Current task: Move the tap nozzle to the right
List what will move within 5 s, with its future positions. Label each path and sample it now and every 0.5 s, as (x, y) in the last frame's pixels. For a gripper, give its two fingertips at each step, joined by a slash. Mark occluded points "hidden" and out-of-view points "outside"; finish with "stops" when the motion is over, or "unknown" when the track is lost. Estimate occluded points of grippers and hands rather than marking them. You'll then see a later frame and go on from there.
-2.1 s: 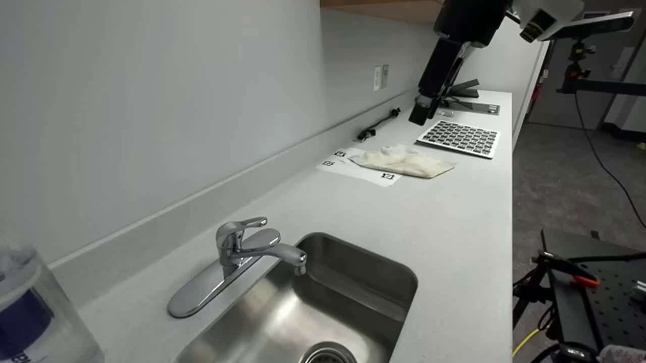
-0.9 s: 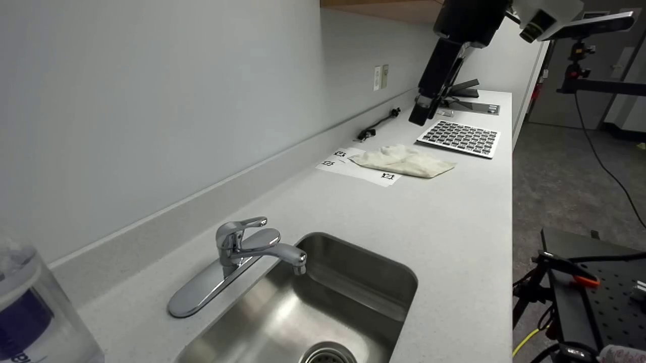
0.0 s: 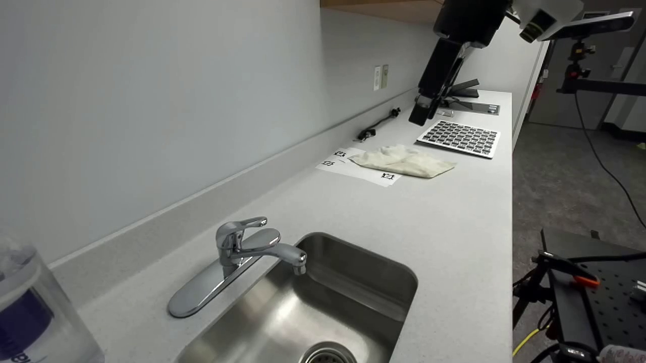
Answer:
gripper: (426, 117)/(416, 123) (426, 117)/(416, 123) (426, 122)/(417, 129) (421, 147)/(417, 161) (412, 170)/(410, 190) stops

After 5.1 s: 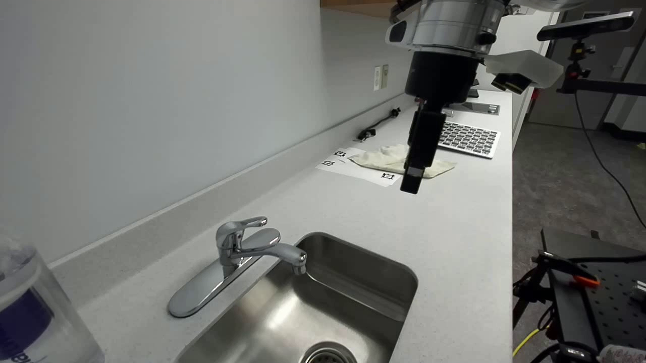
gripper: (410, 170)/(408, 191) (410, 170)/(408, 191) (410, 170)/(408, 191) (410, 170)/(408, 191) (410, 170)/(408, 191) (409, 168)/(407, 189) (375, 160)/(366, 178) (327, 186)/(311, 210) (294, 207)/(272, 234) (288, 232)/(264, 263) (294, 249)/(271, 283)

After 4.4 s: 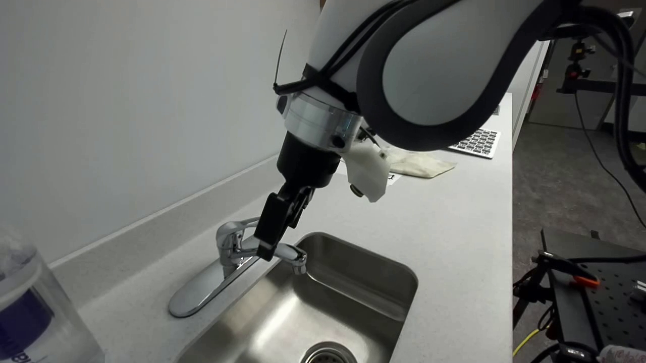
chrome tap nozzle: (276, 253) (276, 253) (276, 252) (284, 242) (288, 221) (288, 214) stops
gripper: (288, 227)/(264, 256) (293, 249)/(270, 283) (299, 246)/(277, 278) (318, 234)/(297, 262) (339, 203)/(322, 225) (349, 180)/(332, 198) (349, 157)/(331, 171) (336, 146)/(315, 159) (332, 147)/(308, 161) (353, 146)/(334, 163) (363, 148)/(346, 166)

